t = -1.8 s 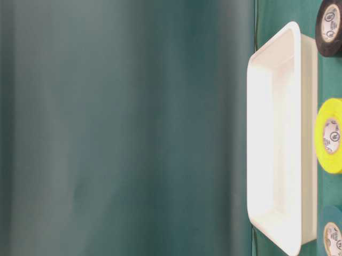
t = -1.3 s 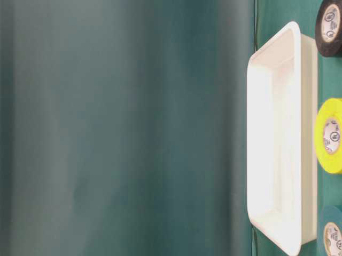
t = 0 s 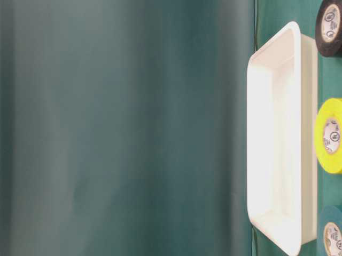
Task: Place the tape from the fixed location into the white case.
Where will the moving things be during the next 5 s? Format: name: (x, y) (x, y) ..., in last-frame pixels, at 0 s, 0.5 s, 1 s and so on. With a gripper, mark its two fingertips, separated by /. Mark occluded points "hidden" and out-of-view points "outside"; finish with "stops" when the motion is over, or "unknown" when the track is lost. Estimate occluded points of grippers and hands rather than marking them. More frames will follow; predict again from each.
black robot gripper: outside outside outside (98, 209)/(105, 209) (103, 210)/(109, 212) (110, 211)/(115, 215) (147, 233)/(146, 248) (152, 237)/(150, 255) (151, 237)/(150, 255) (173, 238)/(171, 255) (224, 240)/(221, 255)

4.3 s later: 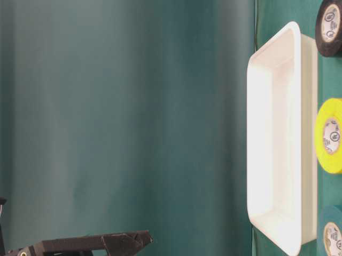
teal tape roll: (335, 238) (335, 238) (335, 238) (335, 238) (335, 238) (335, 238) (335, 238) (335, 238) (335, 236) (333, 233) (324, 237)
black robot gripper: (151, 237)/(150, 255) (202, 239)/(200, 255) (253, 242)/(250, 255) (304, 244)/(300, 255) (330, 241)/(325, 255) (341, 240)/(339, 255) outside outside outside outside (338, 240)/(336, 247)

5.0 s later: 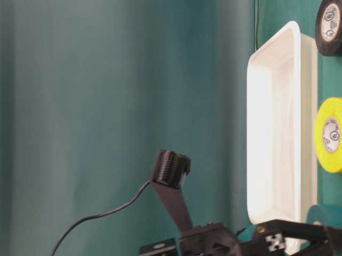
teal tape roll: (327, 237) (262, 236) (172, 239) (132, 241) (128, 242) (130, 240) (131, 237) (133, 228) (140, 197) (137, 167) (135, 145)
black robot gripper: (341, 240)/(339, 247) (277, 242)/(273, 248) (182, 247)/(180, 252) (140, 251)/(138, 254) (135, 252)/(134, 255) (137, 245)/(135, 248) (138, 235)/(136, 240) (139, 222)/(137, 227) (146, 189)/(144, 193) (142, 158)/(141, 161) (141, 135)/(139, 138)

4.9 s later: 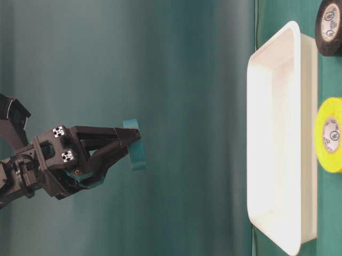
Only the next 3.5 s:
teal tape roll: (134, 145) (136, 146) (164, 146) (229, 143) (263, 149) (275, 152) (279, 151) (286, 152)
black robot gripper: (140, 134)/(138, 138) (142, 136)/(141, 139) (172, 136)/(170, 139) (241, 133)/(238, 136) (276, 138)/(273, 141) (289, 142)/(285, 145) (292, 138)/(287, 143) (298, 132)/(289, 142)

